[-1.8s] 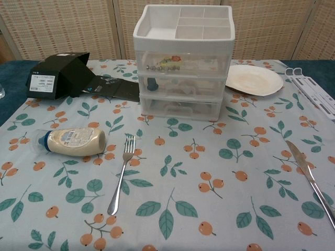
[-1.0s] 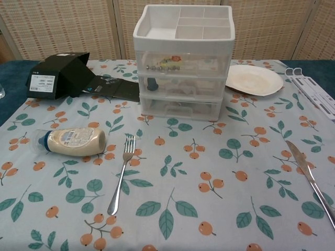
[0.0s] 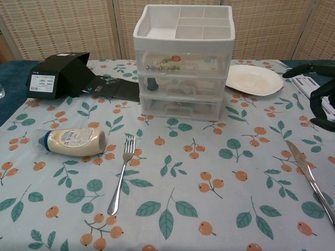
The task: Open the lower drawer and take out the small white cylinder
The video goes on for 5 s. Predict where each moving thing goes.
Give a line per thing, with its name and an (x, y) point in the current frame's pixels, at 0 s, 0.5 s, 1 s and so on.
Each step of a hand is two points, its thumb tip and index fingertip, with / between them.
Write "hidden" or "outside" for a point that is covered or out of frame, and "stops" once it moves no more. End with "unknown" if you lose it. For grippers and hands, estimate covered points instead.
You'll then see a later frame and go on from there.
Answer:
small dark bottle: (152, 84) (152, 84) (152, 84) (152, 84) (152, 84) (152, 84) (151, 84) (150, 86) (149, 90) stops
black and silver robot hand: (311, 120)/(284, 76) (242, 120)/(225, 91) (202, 114)/(194, 95) (185, 110)/(181, 94) (176, 109)/(174, 94) (171, 110)/(169, 94) (169, 110)/(166, 95) (170, 112)/(165, 97) (174, 118)/(166, 103) (183, 127)/(173, 110) (206, 110)/(189, 87)

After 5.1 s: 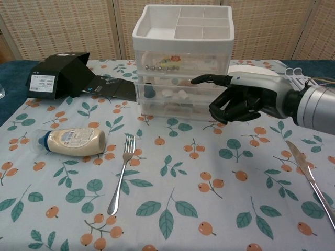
clear plastic drawer: (181, 86) (181, 86) (180, 89) (179, 97) (178, 105) (179, 109) stops
small white cylinder: (183, 95) (183, 95) (182, 98) (180, 108) (180, 117) (181, 120) stops
round white cap: (167, 93) (167, 93) (166, 96) (164, 105) (163, 114) (163, 118) stops
small dark bottle: (149, 90) (149, 90) (148, 93) (144, 104) (142, 113) (142, 118) stops
black and silver robot hand: (210, 106)/(192, 82) (214, 105)/(198, 84) (213, 108)/(196, 94) (216, 117)/(195, 106) (220, 125)/(196, 113) (222, 114)/(195, 94) (206, 91)/(170, 65) (190, 91)/(151, 73) (185, 98)/(149, 84) (186, 109)/(156, 100) (189, 117)/(162, 110)

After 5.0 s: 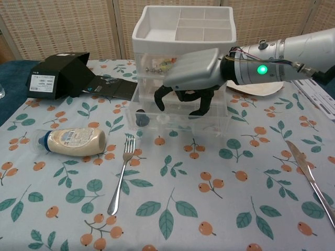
small white cylinder: (181, 121) (181, 121) (183, 122) (183, 122) (180, 118) (214, 101) (256, 120) (247, 159) (233, 174) stops
round white cap: (163, 119) (163, 119) (157, 121) stops
black and silver robot hand: (189, 117)/(162, 110) (191, 120)/(166, 113) (192, 123)/(171, 118) (192, 124)/(174, 119) (186, 121)/(172, 113) (221, 106)/(206, 96) (263, 128)/(248, 116) (254, 165)/(239, 154) (254, 164)/(222, 144) outside outside

